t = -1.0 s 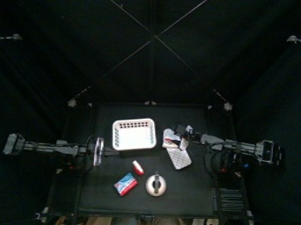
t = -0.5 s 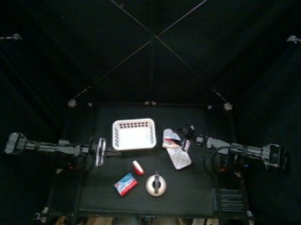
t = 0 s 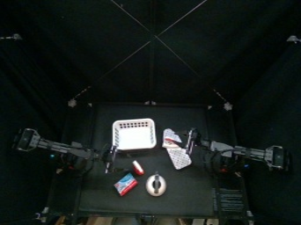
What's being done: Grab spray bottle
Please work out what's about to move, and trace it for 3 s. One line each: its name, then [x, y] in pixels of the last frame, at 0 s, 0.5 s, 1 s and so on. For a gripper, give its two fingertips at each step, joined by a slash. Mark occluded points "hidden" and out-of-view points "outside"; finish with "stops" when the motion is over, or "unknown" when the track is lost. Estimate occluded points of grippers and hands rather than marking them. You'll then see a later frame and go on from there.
left gripper: [130, 171]/[130, 169] [131, 172]/[134, 157] [134, 174]/[138, 158] [134, 176]/[139, 160] [135, 177]/[141, 162] [136, 175]/[140, 164] [137, 173]/[140, 166]
right gripper: [171, 142]/[171, 140] [169, 149]/[170, 141] stops

